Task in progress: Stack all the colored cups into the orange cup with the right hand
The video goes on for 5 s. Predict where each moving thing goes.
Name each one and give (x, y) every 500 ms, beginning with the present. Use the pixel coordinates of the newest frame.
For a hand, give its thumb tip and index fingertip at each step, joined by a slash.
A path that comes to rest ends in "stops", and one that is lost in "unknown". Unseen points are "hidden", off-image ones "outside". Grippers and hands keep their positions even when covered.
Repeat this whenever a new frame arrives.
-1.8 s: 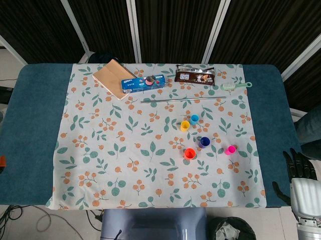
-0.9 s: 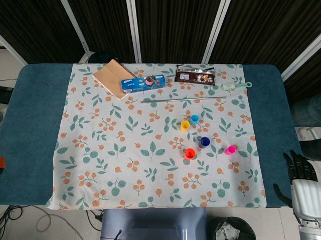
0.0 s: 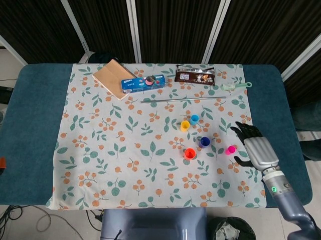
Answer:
dark blue cup: (204, 143) (204, 143) (204, 143) (204, 143) (204, 142) (202, 142) (195, 149) (193, 154) stops
right robot hand: (235, 157)/(231, 127) (210, 145)/(204, 126) (207, 148)/(203, 132) (207, 149)/(204, 135) (207, 147)/(205, 136) (204, 147)/(203, 136) (199, 154)/(195, 143) (197, 159)/(193, 148) (198, 159)/(195, 146) (196, 161)/(189, 140) (193, 147)/(187, 121)

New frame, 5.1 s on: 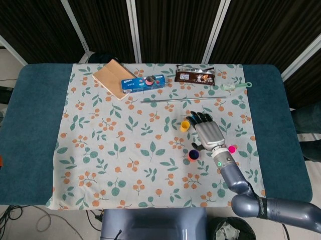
yellow cup: (185, 126) (185, 126) (185, 126) (185, 126) (185, 126) (185, 125) (191, 141) (192, 151) (194, 152) stops
right robot hand: (193, 143)/(187, 118) (188, 131)/(185, 115) (186, 133)/(184, 118) (186, 131)/(185, 120) (186, 131)/(185, 120) (186, 130)/(185, 120) (194, 146)/(191, 135) (192, 157)/(191, 145) (196, 157)/(194, 146) (197, 160)/(194, 149) (198, 155)/(191, 131)

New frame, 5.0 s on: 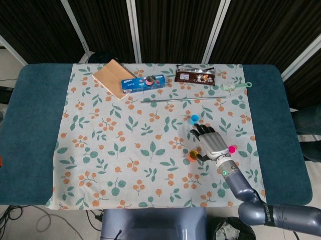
light blue cup: (194, 119) (194, 119) (194, 119) (194, 119) (194, 119) (194, 119) (194, 119) (194, 120) (193, 121) (186, 129) (188, 140)
right robot hand: (198, 155)/(191, 131) (203, 130)/(200, 110) (201, 124)/(200, 106) (197, 125)/(197, 110) (195, 125)/(195, 112) (194, 124)/(193, 113) (193, 124)/(193, 113) (193, 124)/(193, 115) (191, 125)/(191, 116) (185, 134)/(184, 124) (187, 145)/(185, 135)

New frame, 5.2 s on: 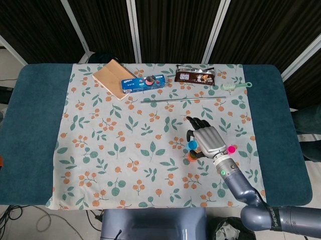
light blue cup: (192, 145) (195, 149) (197, 152) (196, 154) stops
right robot hand: (191, 151)/(189, 140) (192, 155)/(192, 145) (197, 157)/(194, 148) (197, 160)/(194, 149) (207, 155)/(201, 136) (225, 153)/(221, 132) (235, 155)/(233, 139) (233, 155)/(232, 142) (231, 155)/(230, 144) stops

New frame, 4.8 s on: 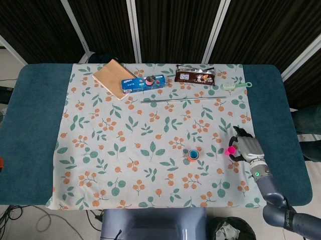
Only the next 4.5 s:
pink cup: (230, 151) (229, 151) (225, 148) (209, 146) (198, 148) (197, 153) (197, 154) (194, 155) stops
right robot hand: (230, 155)/(230, 145) (229, 154)/(230, 145) (224, 152)/(224, 143) (209, 150)/(208, 141) (199, 152)/(197, 143) (198, 158)/(195, 148) (199, 159)/(197, 149) (203, 158)/(196, 131) (230, 152)/(226, 120) (264, 175)/(268, 142)

